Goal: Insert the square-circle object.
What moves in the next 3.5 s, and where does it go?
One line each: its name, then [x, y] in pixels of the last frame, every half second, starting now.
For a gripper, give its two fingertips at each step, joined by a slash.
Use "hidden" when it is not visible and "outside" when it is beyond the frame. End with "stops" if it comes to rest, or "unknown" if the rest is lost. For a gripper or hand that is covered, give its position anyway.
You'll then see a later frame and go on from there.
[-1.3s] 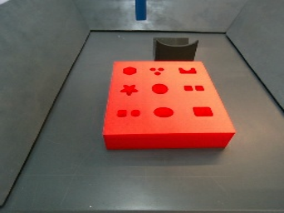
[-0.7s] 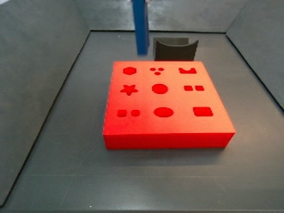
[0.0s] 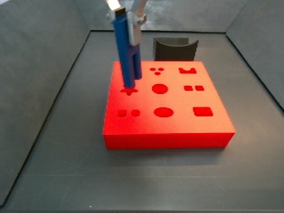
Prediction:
blue square-circle peg: [128, 51] [121, 59] [122, 65] [130, 68] [134, 74] [128, 80] [124, 84] hidden
gripper: [139, 43]/[118, 39] [126, 57]/[110, 49] [126, 63]/[116, 53] [132, 69]/[129, 57] [134, 76]/[134, 63] [124, 89]/[125, 76] [123, 97]/[125, 83] [130, 111]/[131, 97]

